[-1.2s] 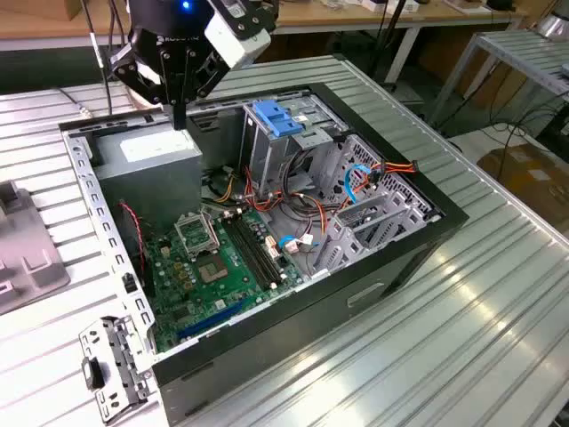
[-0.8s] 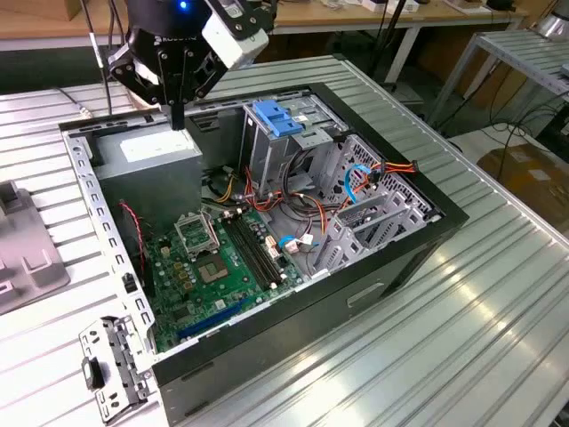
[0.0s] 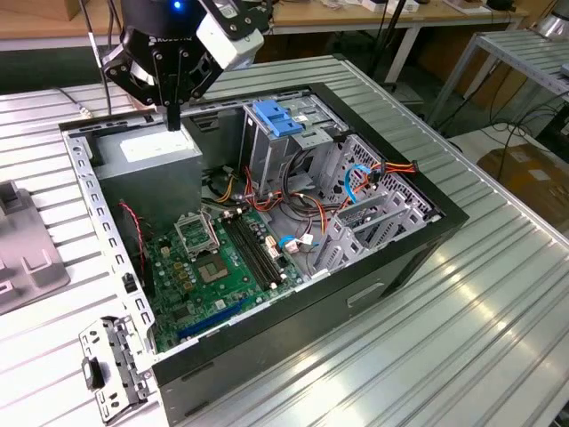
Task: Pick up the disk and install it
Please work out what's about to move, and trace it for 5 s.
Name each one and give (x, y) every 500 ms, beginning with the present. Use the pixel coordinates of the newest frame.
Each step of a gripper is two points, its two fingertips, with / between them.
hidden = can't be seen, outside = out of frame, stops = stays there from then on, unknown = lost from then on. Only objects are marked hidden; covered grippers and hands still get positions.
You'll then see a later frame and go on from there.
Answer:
gripper: (184, 134)/(184, 134) (183, 134)/(183, 134) (182, 134)/(181, 134) (181, 135)/(180, 135) (179, 135)/(179, 135) (178, 135)/(177, 135) (175, 136)/(174, 136) (170, 137)/(170, 137) (164, 139)/(164, 139) (160, 140)/(159, 140) (156, 141)/(156, 141)

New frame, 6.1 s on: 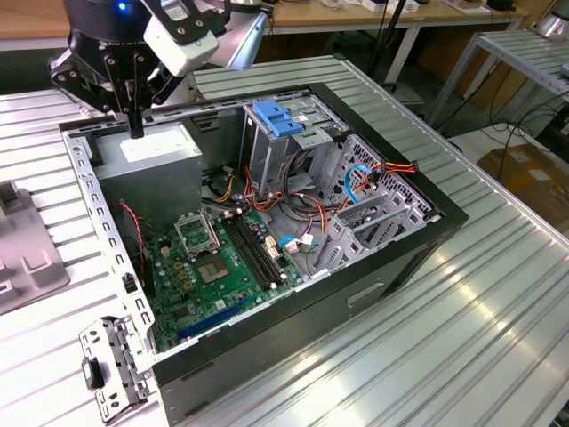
gripper: (150, 143)/(149, 143) (148, 143)/(147, 143) (145, 144)/(144, 144) (142, 144)/(142, 145) (138, 146)/(138, 146) (135, 146)/(135, 147) (132, 147)/(131, 148) (127, 149)/(126, 149) (123, 150)/(123, 150) (120, 151)/(120, 151) (117, 152)/(116, 152)

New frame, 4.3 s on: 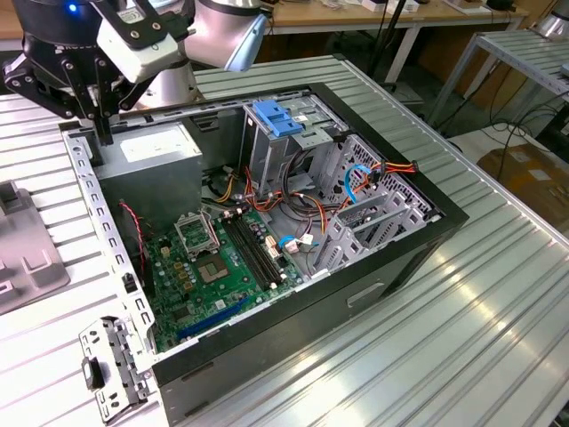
gripper: (122, 150)/(121, 150) (118, 151)/(118, 151) (114, 152)/(114, 152) (110, 153)/(110, 154) (106, 155)/(105, 155) (102, 156)/(102, 156) (98, 157)/(97, 157) (93, 158)/(92, 158) (88, 160)/(87, 160) (82, 161)/(81, 161) (77, 163)/(76, 163)

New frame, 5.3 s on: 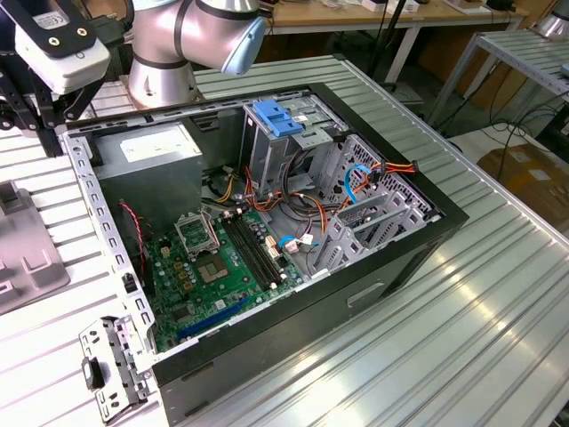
gripper: (74, 164)/(74, 164) (70, 165)/(69, 165) (65, 166)/(65, 166) (60, 168)/(60, 168) (56, 169)/(55, 169) (51, 170)/(51, 170) (46, 172)/(45, 172) (40, 174)/(39, 174) (34, 175)/(34, 176) (27, 177)/(26, 178) (21, 179)/(20, 179)

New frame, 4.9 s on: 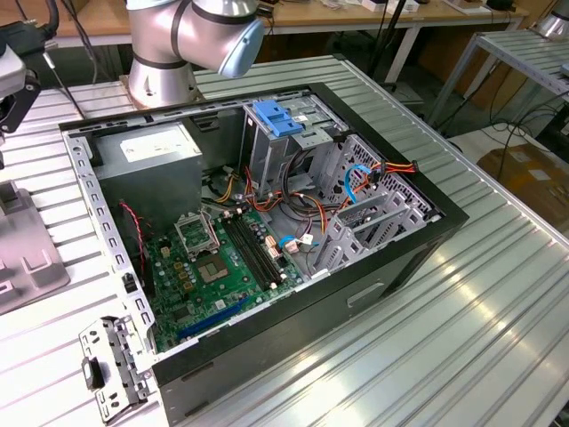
gripper: (23, 179)/(22, 179) (13, 181)/(13, 182) (8, 183)/(7, 183) outside outside outside outside outside outside outside outside

